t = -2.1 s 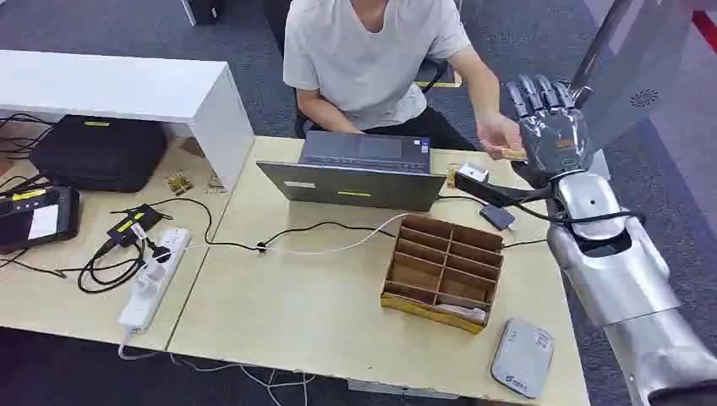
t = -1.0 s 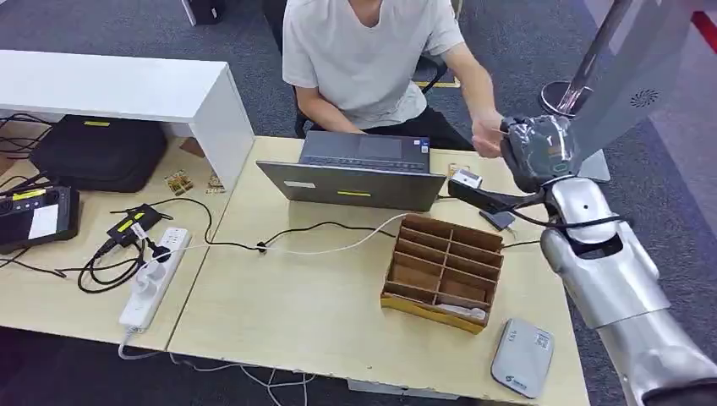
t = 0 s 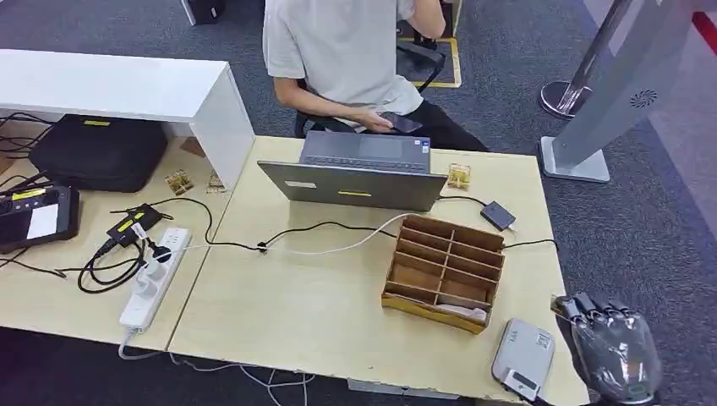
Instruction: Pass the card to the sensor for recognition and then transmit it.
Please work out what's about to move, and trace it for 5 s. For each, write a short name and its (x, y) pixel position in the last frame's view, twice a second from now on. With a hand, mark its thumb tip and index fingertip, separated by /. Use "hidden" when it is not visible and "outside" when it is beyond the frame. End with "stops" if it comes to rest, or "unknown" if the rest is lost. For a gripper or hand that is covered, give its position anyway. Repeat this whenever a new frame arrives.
yellow picture card: (566, 310) hidden hidden hidden hidden hidden hidden hidden (457, 174) stops
dark smartphone: (400, 122) (397, 121) (395, 124) (392, 128) (387, 129) (382, 130) (378, 131) stops
robot hand: (561, 317)/(557, 303) (550, 340)/(547, 327) (544, 350)/(541, 337) (539, 357)/(536, 343) (531, 274)/(528, 260) (522, 192)/(520, 177) (510, 137)/(509, 117) (482, 193)/(485, 154) (455, 250)/(460, 192) (428, 297)/(432, 230) (402, 336)/(401, 269)
human hand on the right: outside outside outside outside outside outside (516, 111)/(510, 146) (487, 136)/(491, 160) (458, 160)/(472, 173) (456, 166)/(473, 174) (472, 160)/(486, 166)
human hand on the left: (392, 123)/(389, 131) (389, 121)/(390, 130) (388, 124)/(385, 132) (387, 128)/(379, 135) (380, 128)/(374, 135) (373, 128)/(370, 135) (367, 128)/(366, 135) (365, 128)/(364, 135) stops

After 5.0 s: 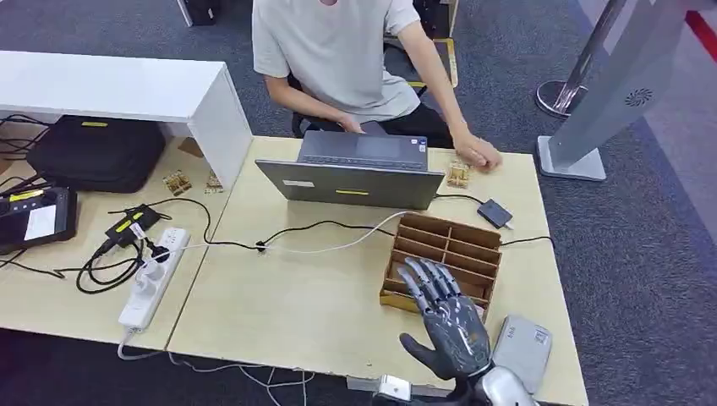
robot hand: (402, 336)/(401, 269) (389, 330)/(391, 263) (395, 325)/(401, 262) (404, 318)/(414, 254) (407, 315)/(418, 251) (408, 317)/(420, 253) (408, 317)/(420, 253) (408, 317)/(421, 253) (404, 315)/(416, 255) (401, 312)/(411, 256) (407, 304)/(401, 295)
human hand on the left: (361, 128)/(363, 135) (374, 128)/(369, 134) (381, 129)/(371, 133) stops

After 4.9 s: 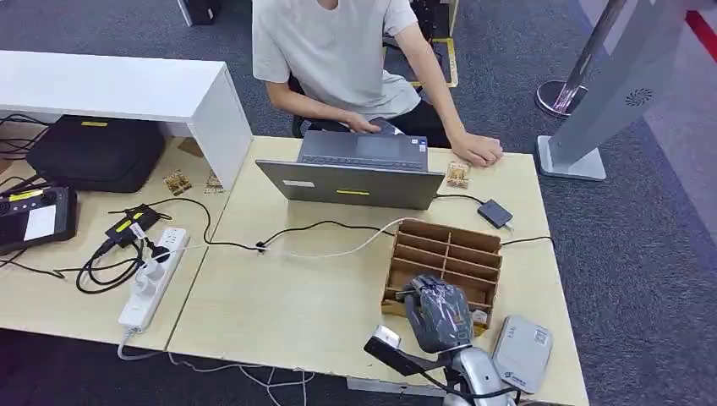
yellow picture card: hidden (409, 307) (419, 269) (435, 213) (451, 157) (467, 101) (493, 115) (484, 136) (466, 159) (458, 173) (457, 176)
robot hand: (407, 303)/(400, 295) (409, 307)/(404, 295) (421, 268)/(419, 252) (437, 214)/(434, 196) (452, 160)/(450, 140) (467, 105)/(465, 84) (545, 136)/(565, 93) outside outside outside outside
human hand on the right: (469, 159)/(485, 165) (469, 159)/(485, 165) (469, 159)/(485, 165) (470, 142)/(478, 156) (470, 125)/(470, 147) (470, 108)/(463, 138) (497, 110)/(500, 130) (482, 134)/(494, 149) (457, 163)/(477, 173) (447, 173)/(466, 184) (445, 174)/(462, 187)

